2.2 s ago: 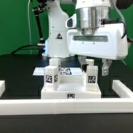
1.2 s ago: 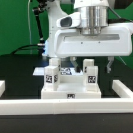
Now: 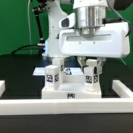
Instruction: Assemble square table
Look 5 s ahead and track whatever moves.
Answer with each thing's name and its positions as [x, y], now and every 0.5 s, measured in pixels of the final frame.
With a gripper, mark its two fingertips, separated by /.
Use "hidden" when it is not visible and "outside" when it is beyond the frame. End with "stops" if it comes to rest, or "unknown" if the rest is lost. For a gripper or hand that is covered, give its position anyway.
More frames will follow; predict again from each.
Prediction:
white square tabletop: [72, 89] [77, 89] [80, 89] [80, 90] [80, 90] [80, 90] [80, 90] [81, 90] [83, 90] [88, 90] [92, 90]
white table leg: [91, 79] [96, 79] [100, 80] [100, 80] [102, 80] [102, 80] [102, 80] [102, 80] [105, 81] [112, 81] [116, 81]
white table leg: [52, 78] [56, 79] [60, 80] [61, 80] [61, 80] [61, 80] [61, 80] [62, 81] [64, 81] [71, 83] [76, 83]
white table leg: [58, 71] [60, 72] [60, 72] [60, 73] [60, 73] [60, 73] [60, 73] [61, 73] [62, 73] [64, 74] [68, 74]
white table leg: [91, 73] [93, 73] [94, 73] [94, 73] [94, 73] [94, 73] [94, 73] [95, 73] [95, 73] [98, 73] [101, 74]
gripper: [87, 72]/[96, 73] [92, 72]/[98, 74] [98, 72]/[100, 74] [100, 72]/[100, 74] [96, 72]/[105, 75] [94, 73]/[113, 75] [91, 75]/[114, 76] [97, 75]/[107, 76] [98, 75]/[107, 76] [107, 75]/[111, 77] [113, 74]/[113, 77]

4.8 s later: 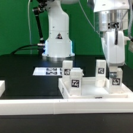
white table leg: [67, 74] [68, 74] [69, 74] [69, 74] [69, 74] [68, 74] [68, 74] [68, 74] [69, 74] [70, 74] [71, 73]
white table leg: [101, 74] [102, 74] [102, 74] [102, 74] [102, 74] [102, 74] [102, 74] [102, 74] [102, 74] [104, 74] [105, 74]
gripper: [112, 74]/[113, 77] [113, 74]/[112, 77] [111, 73]/[116, 78] [108, 73]/[125, 77] [102, 74]/[125, 77] [103, 75]/[128, 76] [105, 75]/[125, 76] [110, 75]/[121, 76] [109, 75]/[119, 76] [113, 75]/[118, 77] [116, 75]/[118, 77]

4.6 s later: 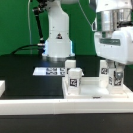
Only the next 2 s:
gripper: [113, 75]/[118, 77] [116, 75]/[117, 77] [114, 74]/[118, 79] [110, 74]/[126, 77] [108, 74]/[128, 76]

